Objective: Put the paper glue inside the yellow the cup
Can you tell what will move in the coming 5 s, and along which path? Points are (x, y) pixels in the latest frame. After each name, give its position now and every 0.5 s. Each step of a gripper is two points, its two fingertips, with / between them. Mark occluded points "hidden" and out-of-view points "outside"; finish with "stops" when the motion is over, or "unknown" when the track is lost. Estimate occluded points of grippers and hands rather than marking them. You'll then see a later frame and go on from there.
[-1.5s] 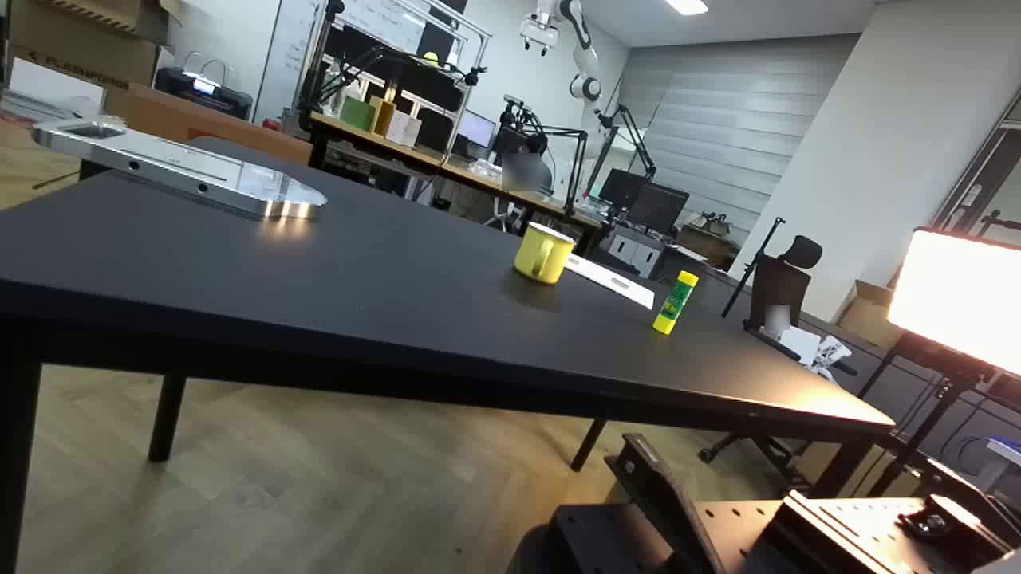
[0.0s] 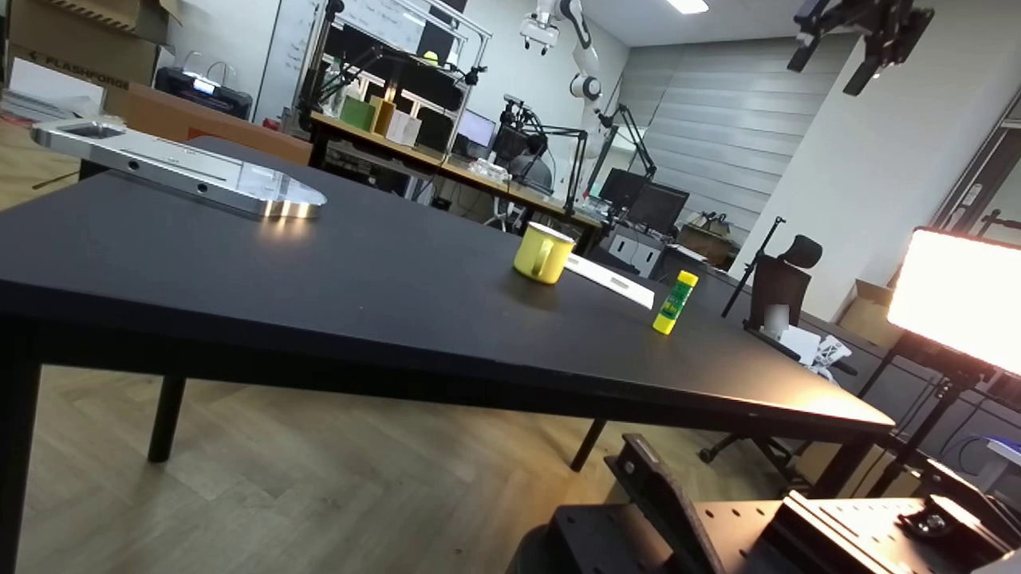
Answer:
green and yellow glue stick: (675, 303) (675, 303) (675, 303) (675, 303) (675, 303) (675, 303) (675, 303) (675, 303) (673, 298) (672, 294) (662, 255)
gripper: (847, 91)/(796, 70) (810, 150)/(760, 130) (776, 180)/(729, 161) (767, 184)/(720, 165) (751, 218)/(705, 202) (741, 260)/(695, 244) (722, 277)/(677, 261) (712, 287)/(668, 272) (695, 294)/(668, 286) (685, 286)/(670, 282) (676, 248)/(661, 243)

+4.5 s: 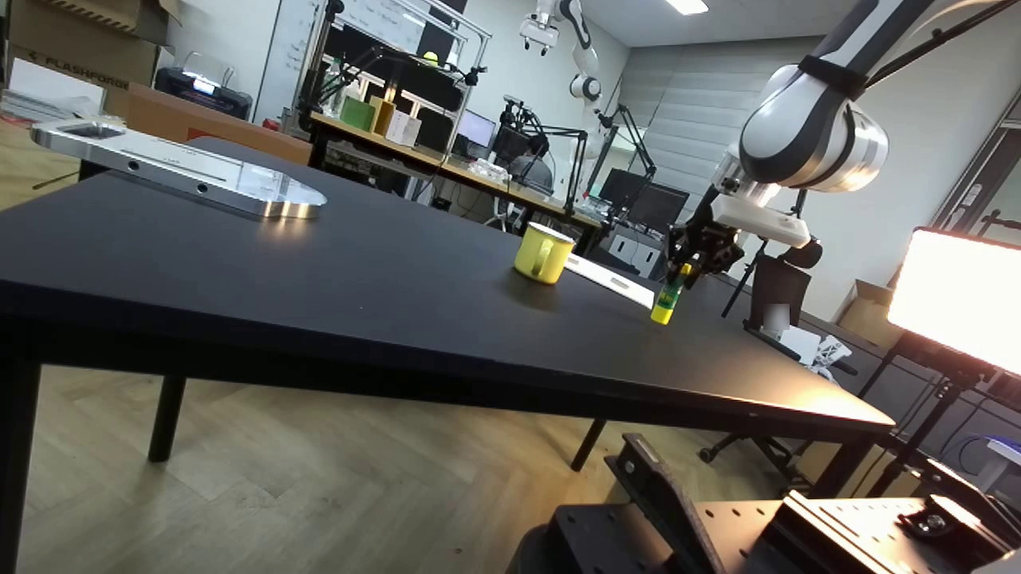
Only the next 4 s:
green and yellow glue stick: (672, 293) (660, 250) (634, 198) (610, 182) (607, 193) (598, 203) (571, 214) (559, 232) (541, 241)
gripper: (684, 285)/(670, 281) (674, 244)/(660, 239) (648, 182)/(634, 175) (624, 173)/(610, 165) (625, 175)/(610, 168) (610, 195)/(595, 189) (579, 209)/(565, 202) (582, 228)/(561, 220) (610, 206)/(569, 189)

